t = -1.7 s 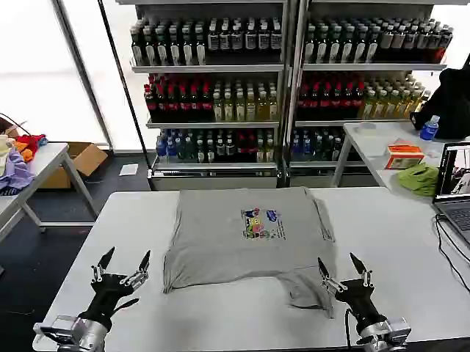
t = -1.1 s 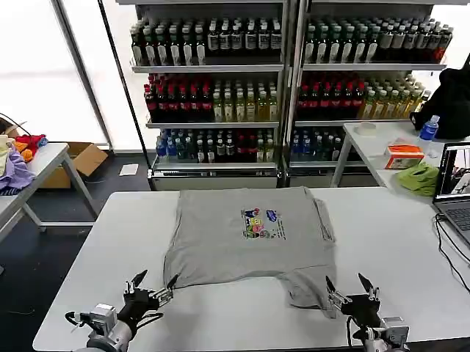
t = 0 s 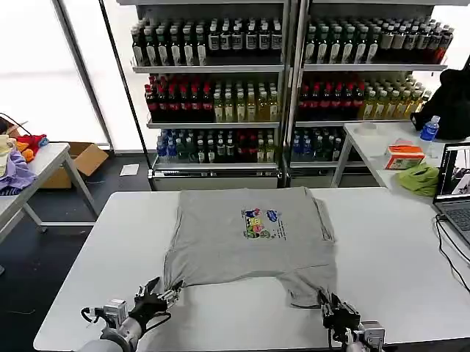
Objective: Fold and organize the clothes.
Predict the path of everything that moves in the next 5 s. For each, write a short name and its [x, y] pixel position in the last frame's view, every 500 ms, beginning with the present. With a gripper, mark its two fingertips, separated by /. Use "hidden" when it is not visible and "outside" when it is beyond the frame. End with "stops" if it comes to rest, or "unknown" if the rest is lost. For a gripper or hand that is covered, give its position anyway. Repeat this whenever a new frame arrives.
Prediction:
gray printed shirt: [251, 237] [250, 240] [248, 243] [245, 248] [241, 254] [241, 251] [240, 242] [239, 235] stops
robot's left gripper: [173, 281]/[176, 281] [180, 285]/[181, 285] [176, 287]/[177, 287] [164, 291]/[164, 291] [154, 304]/[154, 304] [157, 285]/[158, 285] [163, 260]/[163, 260] [155, 242]/[177, 243] [148, 236]/[170, 236] [149, 250]/[172, 251] [162, 259]/[168, 259]
robot's right gripper: [323, 293]/[323, 293] [318, 294]/[318, 294] [316, 298]/[316, 298] [312, 319]/[312, 319] [309, 310]/[309, 310] [310, 270]/[310, 270] [312, 239]/[312, 239] [291, 228]/[314, 226] [294, 221]/[317, 220] [306, 241]/[331, 239] [316, 253]/[316, 253]

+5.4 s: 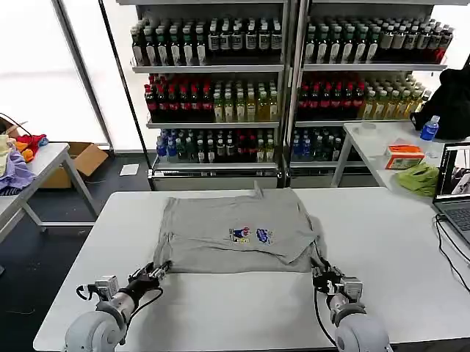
gray printed shirt: [239, 234] [239, 238] [235, 252] [231, 274] [230, 277] stops
robot's left gripper: [165, 264]/[166, 264] [165, 269]/[165, 269] [155, 287]/[155, 287] [129, 316]/[156, 315] [109, 314]/[138, 313] [97, 273]/[124, 274] [124, 238]/[146, 240] [142, 226]/[162, 228] [155, 230]/[160, 230] [156, 236]/[157, 236] [159, 236]/[159, 236]
robot's right gripper: [315, 259]/[315, 259] [315, 263]/[315, 263] [314, 287]/[314, 287] [301, 311]/[329, 307] [309, 291]/[337, 287] [306, 236]/[330, 230] [292, 211]/[312, 207] [276, 207]/[295, 204] [275, 206]/[276, 206] [272, 208]/[272, 208] [271, 207]/[271, 207]

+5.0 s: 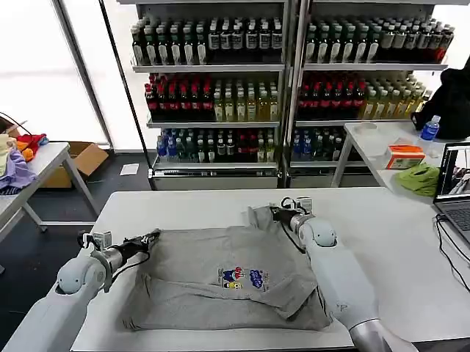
gray printed shirt: [230, 277] [230, 276] [230, 277] [229, 282] [231, 295] [235, 296] [235, 296] [235, 296] [235, 296] [227, 295] [192, 291]
robot's left gripper: [159, 236]/[159, 236] [156, 227]/[157, 228] [152, 224]/[152, 224] [153, 240]/[153, 240] [151, 269]/[151, 269] [132, 291]/[157, 298] [116, 284]/[144, 286] [144, 291]/[148, 291] [150, 294]/[151, 294] [148, 290]/[148, 290] [100, 271]/[101, 271]
robot's right gripper: [271, 207]/[271, 207] [276, 198]/[276, 198] [290, 200]/[290, 200] [309, 225]/[309, 225] [313, 266]/[313, 266] [303, 274]/[327, 270] [318, 249]/[344, 243] [327, 242]/[354, 236] [327, 240]/[354, 234] [326, 239]/[354, 232] [321, 234]/[349, 227]

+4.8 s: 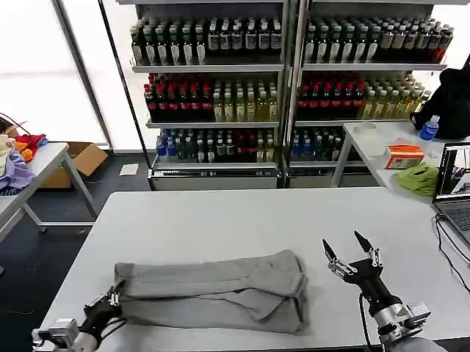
gray printed shirt: [214, 295] [159, 286] [163, 285] [179, 288] [190, 290] [193, 291] [193, 292] [193, 292] [194, 292] [197, 292] [190, 289]
robot's left gripper: [125, 281]/[125, 281] [69, 255]/[70, 255] [86, 232]/[87, 232] [146, 243]/[147, 243] [192, 254]/[193, 253] [210, 270]/[229, 263] [198, 249]/[216, 242] [144, 263]/[167, 261] [142, 279]/[162, 276] [169, 281]/[169, 281] [167, 274]/[167, 274]

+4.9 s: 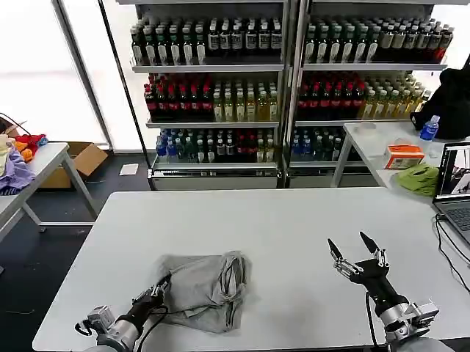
gray printed shirt: [202, 292] [141, 278] [85, 264] [103, 260] [166, 262] [198, 264] [203, 265] [203, 265] [212, 264] [233, 263] [258, 262]
robot's left gripper: [170, 276]/[170, 276] [121, 260]/[121, 260] [48, 233]/[48, 233] [102, 234]/[102, 234] [189, 236]/[213, 235] [230, 223]/[251, 217] [174, 202]/[191, 191] [155, 217]/[170, 203] [145, 227]/[159, 212] [141, 229]/[153, 213] [137, 230]/[149, 214]
robot's right gripper: [329, 236]/[357, 230] [331, 234]/[358, 228] [332, 233]/[360, 227] [336, 231]/[363, 227] [330, 242]/[357, 238] [296, 245]/[319, 243] [241, 255]/[262, 253] [235, 260]/[235, 260] [234, 259]/[234, 259] [267, 254]/[267, 254] [290, 251]/[314, 247]

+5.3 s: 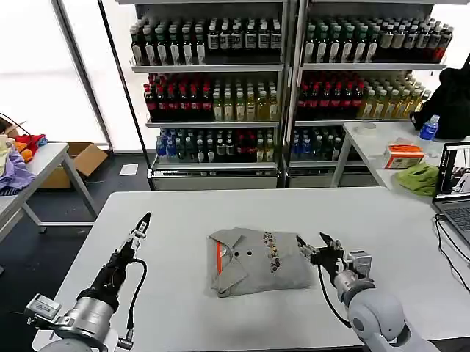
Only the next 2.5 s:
robot's left gripper: [135, 230]/[148, 214] [107, 229]/[131, 219] [88, 253]/[121, 251] [116, 265]/[149, 268] [127, 265]/[160, 271] [126, 265]/[159, 271]
robot's right gripper: [296, 236]/[320, 232] [290, 216]/[316, 210] [320, 236]/[348, 232] [320, 251]/[347, 247] stops

